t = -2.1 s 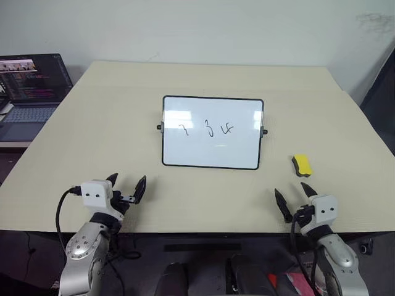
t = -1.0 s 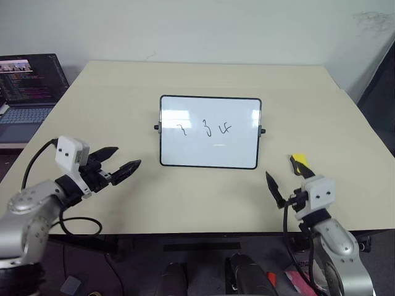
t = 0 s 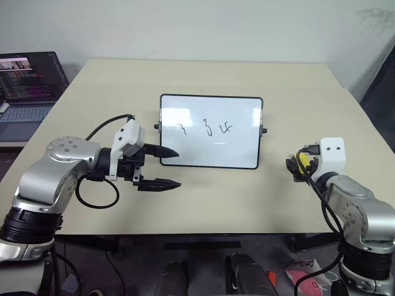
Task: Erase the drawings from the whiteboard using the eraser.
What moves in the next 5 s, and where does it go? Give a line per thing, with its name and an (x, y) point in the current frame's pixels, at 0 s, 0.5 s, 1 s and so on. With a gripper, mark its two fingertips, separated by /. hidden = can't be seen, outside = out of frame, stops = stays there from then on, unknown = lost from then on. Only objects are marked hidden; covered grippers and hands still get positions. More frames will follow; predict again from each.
yellow and black eraser: (301, 165) (301, 165) (305, 164) (304, 164) (304, 163) (302, 164) (303, 163) (303, 160) (297, 149) (236, 131) (185, 121)
left gripper: (179, 155)/(181, 184) (183, 155)/(185, 184) (185, 156)/(187, 185) (185, 156)/(188, 185) (185, 157)/(187, 186) (185, 158)/(187, 187) (185, 157)/(188, 186) (183, 156)/(187, 185) (173, 155)/(180, 183) (139, 152)/(154, 170) (132, 146)/(148, 161)
right gripper: (286, 160)/(317, 157) (288, 157)/(316, 156) (293, 155)/(317, 156) (294, 158)/(317, 159) (293, 152)/(316, 155) (294, 157)/(314, 155) (294, 156)/(312, 155) (294, 153)/(310, 154) (286, 142)/(304, 142) (222, 129)/(238, 120) (176, 123)/(188, 112)

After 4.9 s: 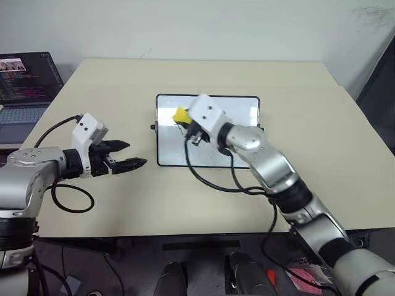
yellow and black eraser: (186, 120) (183, 126) (187, 141) (186, 129) (174, 130) (181, 127) (183, 145) (190, 142) (190, 143) (196, 136) (212, 136)
left gripper: (130, 145)/(147, 160) (138, 148)/(152, 165) (143, 149)/(157, 166) (142, 149)/(157, 167) (142, 150)/(157, 168) (142, 151)/(157, 168) (144, 152)/(157, 170) (144, 154)/(158, 172) (142, 155)/(156, 173) (144, 153)/(158, 172) (149, 150)/(162, 169)
right gripper: (176, 122)/(188, 111) (177, 128)/(186, 118) (180, 144)/(189, 133) (178, 131)/(188, 121) (167, 133)/(176, 123) (174, 129)/(183, 119) (175, 148)/(185, 138) (183, 145)/(192, 134) (182, 146)/(192, 135) (187, 138)/(198, 128) (201, 137)/(212, 127)

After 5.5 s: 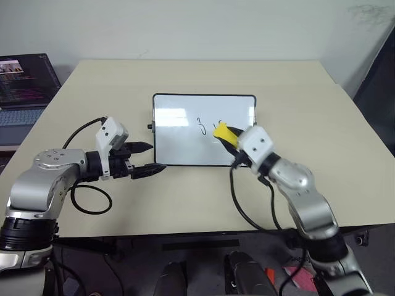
yellow and black eraser: (227, 136) (216, 121) (208, 121) (204, 119) (203, 125) (205, 125) (206, 133) (209, 129) (212, 125) (213, 118) (210, 117)
left gripper: (153, 147)/(167, 166) (157, 146)/(171, 165) (160, 147)/(172, 166) (160, 148)/(173, 167) (160, 149)/(173, 168) stops
right gripper: (215, 137)/(227, 126) (207, 121)/(218, 112) (200, 123)/(211, 113) (196, 121)/(207, 111) (195, 127)/(206, 117) (197, 127)/(208, 117) (198, 135)/(209, 125) (201, 131)/(212, 121) (204, 126)/(215, 117) (205, 119)/(217, 110) (202, 118)/(214, 109)

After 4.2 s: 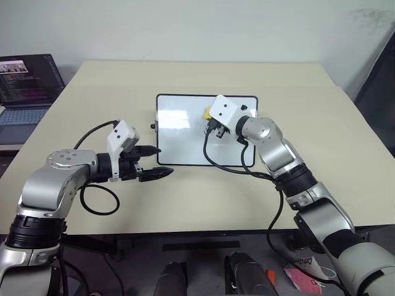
yellow and black eraser: (215, 118) (212, 118) (209, 117) (210, 134) (207, 132) (218, 120) (237, 117) (237, 114) (238, 112) (229, 133) (225, 117)
left gripper: (162, 151)/(174, 170) (162, 151)/(174, 170) (162, 151)/(174, 170) (162, 150)/(174, 170) (162, 150)/(174, 169) (166, 148)/(177, 168) (172, 146)/(182, 166) (171, 147)/(181, 168) (170, 149)/(181, 169) stops
right gripper: (207, 119)/(218, 110) (204, 118)/(215, 110) (201, 118)/(212, 109) (202, 136)/(213, 126) (198, 133)/(209, 122) (209, 121)/(220, 111) (228, 118)/(240, 109) (229, 116)/(240, 106) (229, 113)/(241, 103) (221, 133)/(232, 123) (216, 119)/(228, 109)

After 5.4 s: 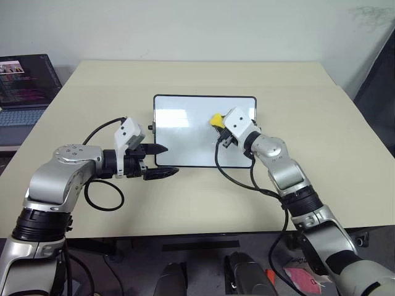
yellow and black eraser: (221, 125) (225, 130) (225, 136) (223, 135) (221, 138) (214, 137) (206, 141) (199, 158) (185, 115) (185, 150) (200, 134)
left gripper: (169, 150)/(180, 170) (168, 150)/(180, 170) (168, 150)/(179, 170) (168, 150)/(179, 170) (168, 150)/(179, 170) (167, 151)/(179, 171) (162, 153)/(174, 172) (152, 157)/(166, 175) (151, 159)/(164, 177) (151, 160)/(164, 178) (162, 155)/(174, 175)
right gripper: (212, 126)/(224, 116) (217, 131)/(228, 121) (216, 137)/(228, 127) (215, 135)/(226, 126) (212, 139)/(224, 130) (205, 138)/(216, 128) (198, 143)/(208, 133) (191, 162)/(201, 151) (177, 117)/(188, 107) (177, 154)/(187, 142) (189, 137)/(201, 126)

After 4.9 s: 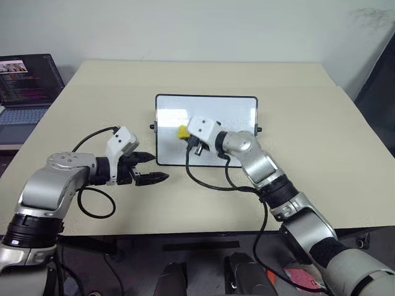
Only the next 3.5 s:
yellow and black eraser: (190, 136) (238, 128) (293, 156) (296, 157) (296, 157) hidden hidden (297, 158)
left gripper: (156, 157)/(170, 176) (183, 147)/(191, 171) (196, 156)/(201, 183) (195, 160)/(200, 187) (198, 160)/(202, 187) (181, 141)/(194, 160) (150, 133)/(175, 143) (123, 152)/(151, 154)
right gripper: (181, 139)/(191, 128) (224, 128)/(239, 120) (283, 154)/(299, 151) (287, 155)/(303, 152) (286, 155)/(306, 152) (268, 148)/(293, 142) (251, 153)/(279, 146) (265, 178)/(291, 172)

